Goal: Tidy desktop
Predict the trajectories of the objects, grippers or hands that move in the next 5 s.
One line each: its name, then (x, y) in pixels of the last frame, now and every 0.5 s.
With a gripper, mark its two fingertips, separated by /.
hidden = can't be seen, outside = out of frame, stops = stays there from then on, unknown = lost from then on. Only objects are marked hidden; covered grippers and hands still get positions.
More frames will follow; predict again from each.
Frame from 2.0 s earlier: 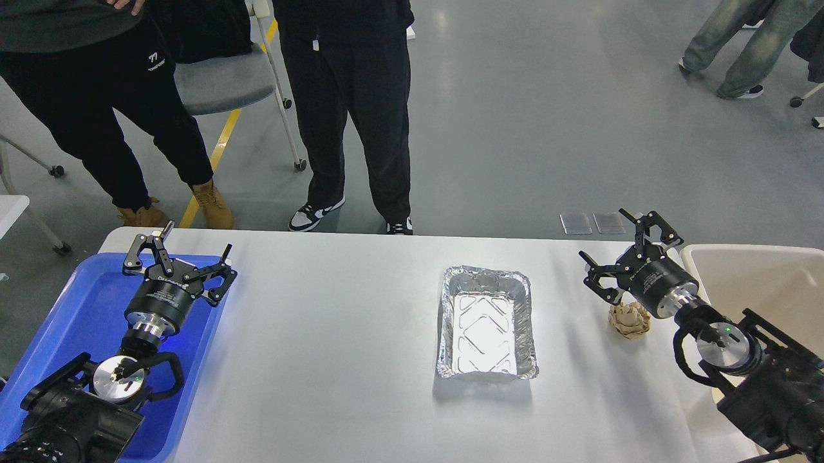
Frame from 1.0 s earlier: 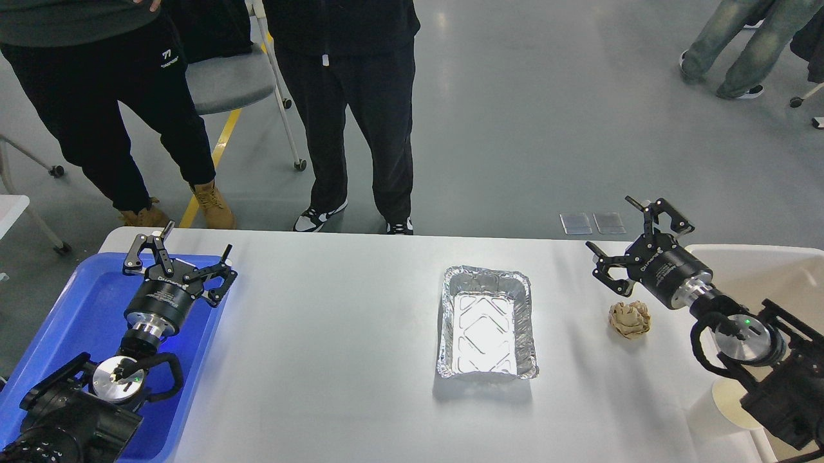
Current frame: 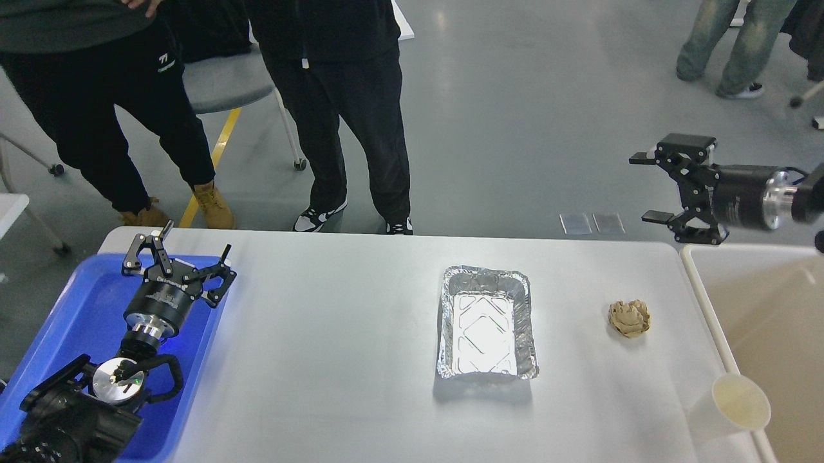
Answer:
white paper cup: (729, 408) (729, 408) (729, 408) (729, 408) (729, 408) (729, 408) (729, 408) (729, 408) (729, 408) (732, 407) (749, 388)
robot's right gripper: (638, 144)/(651, 196) (685, 188)/(742, 211) (781, 241)/outside (803, 295)/outside (779, 345)/outside (740, 371)/(802, 368) (731, 383)/(790, 382) (714, 388)/(769, 390) (731, 395)/(731, 395) (739, 398)/(739, 398) (753, 375)/(753, 375)

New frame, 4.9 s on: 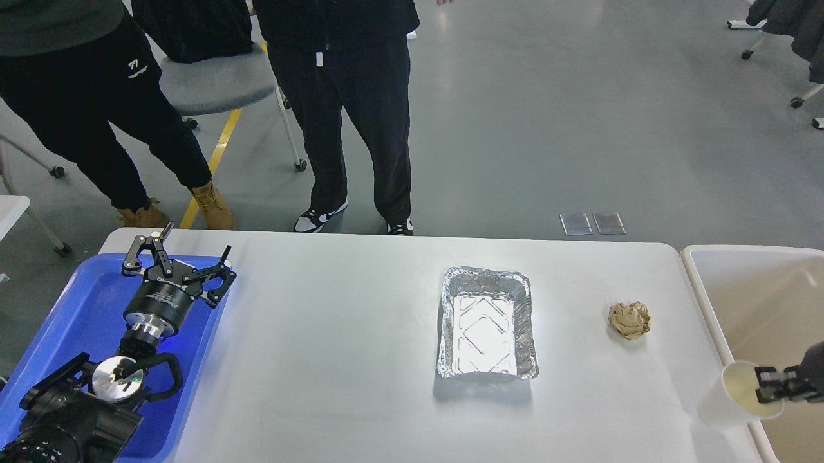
white paper cup: (740, 395) (785, 355) hidden hidden hidden hidden hidden hidden hidden hidden hidden
robot's right gripper: (746, 381)/(746, 381) (806, 323)/(806, 323) outside outside outside outside outside outside outside/(818, 387) (815, 305)/(802, 355) (803, 223)/(784, 273)

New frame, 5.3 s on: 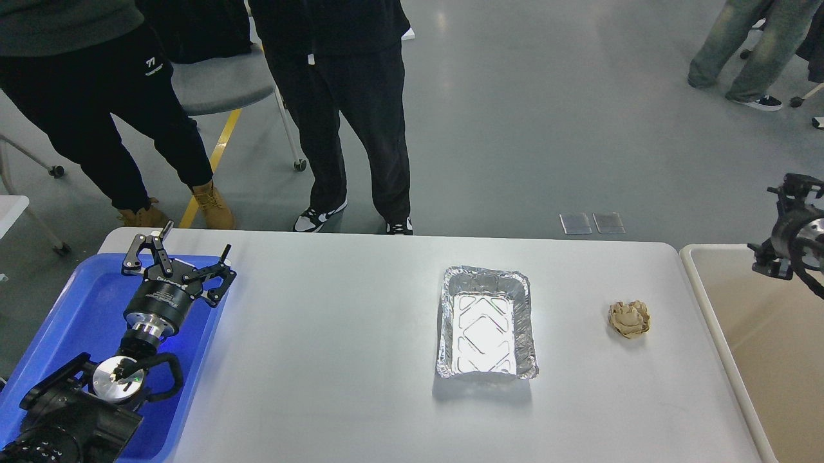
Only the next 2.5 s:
robot's right gripper: (781, 183)/(759, 234) (733, 117)/(711, 171) (676, 82)/(671, 142) (637, 130)/(676, 170) (643, 241)/(710, 246) (632, 276)/(703, 265)

